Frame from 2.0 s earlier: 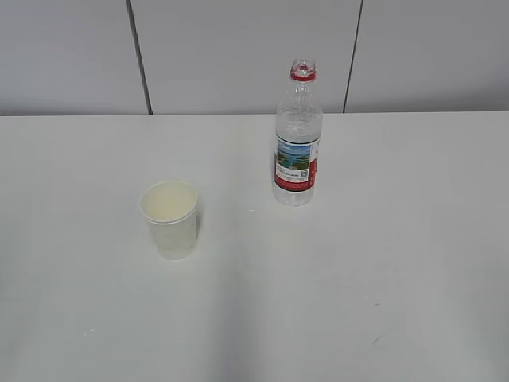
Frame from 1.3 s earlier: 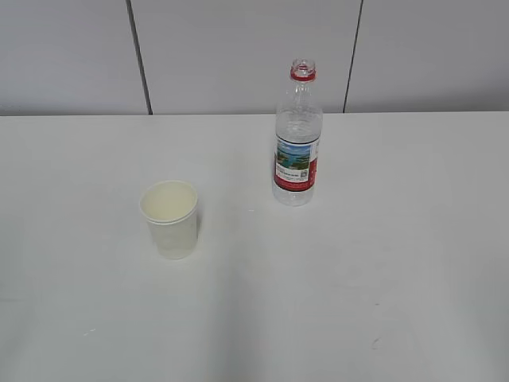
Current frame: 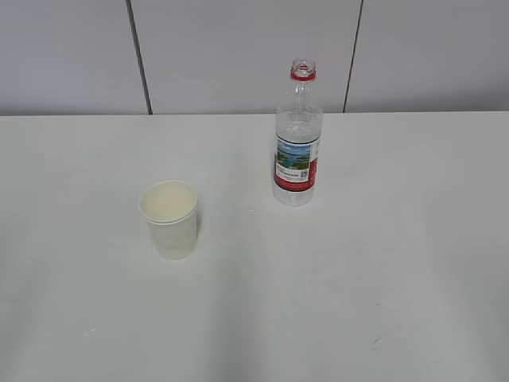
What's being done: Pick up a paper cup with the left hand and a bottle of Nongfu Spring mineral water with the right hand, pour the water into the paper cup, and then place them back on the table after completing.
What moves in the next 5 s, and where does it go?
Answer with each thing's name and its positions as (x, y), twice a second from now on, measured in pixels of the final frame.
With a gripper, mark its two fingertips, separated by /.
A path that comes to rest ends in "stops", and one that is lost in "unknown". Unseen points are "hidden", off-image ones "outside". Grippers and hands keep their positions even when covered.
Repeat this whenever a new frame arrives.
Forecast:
robot's left gripper: outside outside outside outside outside outside/(23, 164) (49, 206)/(86, 215) (84, 226)/(120, 241) (127, 223)/(160, 244) (155, 208)/(185, 229) (159, 222)/(186, 240)
robot's right gripper: outside outside outside outside outside (445, 155)/(498, 137) (407, 168)/(453, 147) (396, 176)/(440, 156) (380, 181)/(421, 160) (377, 179)/(418, 158) (369, 179)/(409, 157)

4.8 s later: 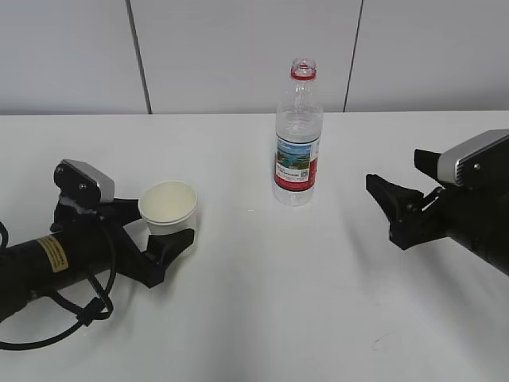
white paper cup: (170, 219) (169, 218) (169, 218) (168, 217) (168, 217) (168, 217) (168, 217) (167, 205) (174, 210) (177, 215) (178, 219)
clear water bottle with red label: (297, 138) (297, 138) (297, 138) (297, 138) (297, 138) (293, 136) (295, 134) (289, 133) (255, 126) (238, 118) (236, 116)
robot's left gripper: (158, 214)/(186, 233) (159, 222)/(185, 239) (161, 223)/(182, 237) (161, 223)/(182, 237) (161, 223)/(182, 237) (161, 223)/(182, 237) (161, 223)/(182, 237) (161, 211)/(182, 225) (172, 228)/(192, 241) (169, 221)/(188, 235) (172, 225)/(190, 240)
robot's right gripper: (372, 181)/(412, 159) (355, 186)/(392, 164) (327, 185)/(359, 164) (304, 169)/(332, 152) (290, 172)/(316, 155) (276, 169)/(302, 151) (282, 163)/(301, 151) (279, 162)/(296, 147) (256, 149)/(268, 126) (246, 133)/(254, 106) (248, 131)/(251, 103)

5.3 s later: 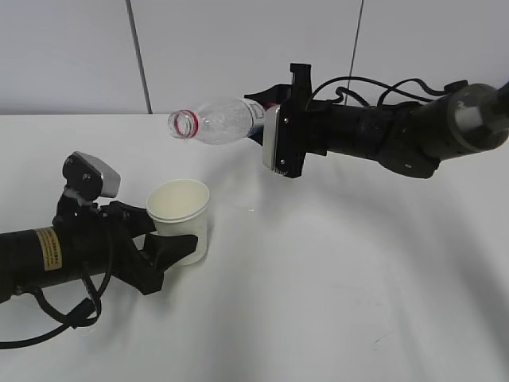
white paper cup: (179, 221) (180, 222) (183, 215) (181, 210) (181, 210) (179, 212) (177, 206) (175, 200) (169, 191) (155, 191) (154, 196)
clear water bottle with red label: (235, 119) (234, 122) (236, 117) (236, 116) (238, 111) (236, 99) (239, 97) (241, 96) (248, 90) (257, 86) (254, 104)
robot's left gripper: (172, 225)/(191, 241) (172, 226)/(191, 242) (177, 219)/(195, 235) (175, 216)/(194, 231) (175, 216)/(194, 231) (173, 217)/(192, 232) (172, 218)/(191, 233) (170, 204)/(190, 217) (164, 196)/(184, 211) (143, 193)/(166, 205) (145, 200)/(168, 211)
robot's right gripper: (249, 128)/(250, 99) (249, 125)/(248, 97) (252, 118)/(250, 91) (256, 112)/(254, 86) (259, 105)/(256, 79) (257, 93)/(255, 67) (258, 91)/(256, 65) (261, 90)/(262, 63) (255, 115)/(267, 89) (250, 111)/(269, 96) (243, 142)/(260, 129)

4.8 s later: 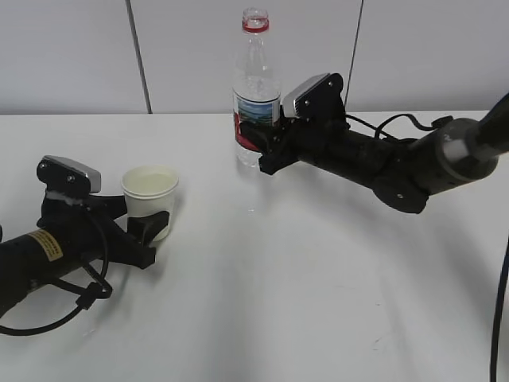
white paper cup: (150, 203) (158, 189) (162, 183) stops
clear water bottle with red label: (257, 94) (252, 114) (249, 126) (248, 131) (248, 135) stops
robot's left gripper: (141, 206)/(164, 217) (153, 195)/(175, 205) (157, 193)/(179, 203) (157, 196)/(179, 206) (143, 215)/(168, 227) (93, 209)/(123, 218) (29, 201)/(63, 204) (25, 191)/(60, 195) outside/(17, 167) outside outside
robot's right gripper: (246, 127)/(264, 113) (241, 146)/(257, 132) (241, 155)/(257, 140) (239, 167)/(255, 151) (235, 175)/(260, 151) (278, 157)/(306, 137) (357, 130)/(388, 120) (390, 122)/(424, 110) (451, 130)/(492, 119) (469, 138)/outside (487, 136)/outside

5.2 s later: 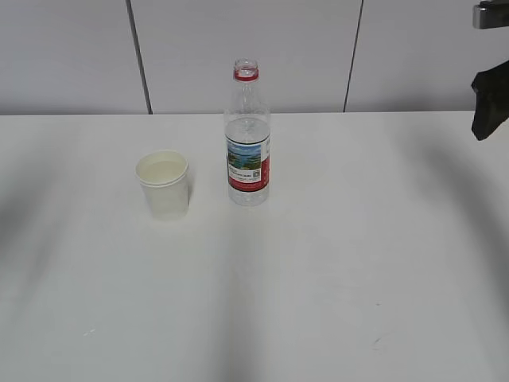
robot's right gripper: (483, 133)/outside (475, 130)/outside (479, 89)/outside (503, 120)/outside outside outside outside outside outside stops

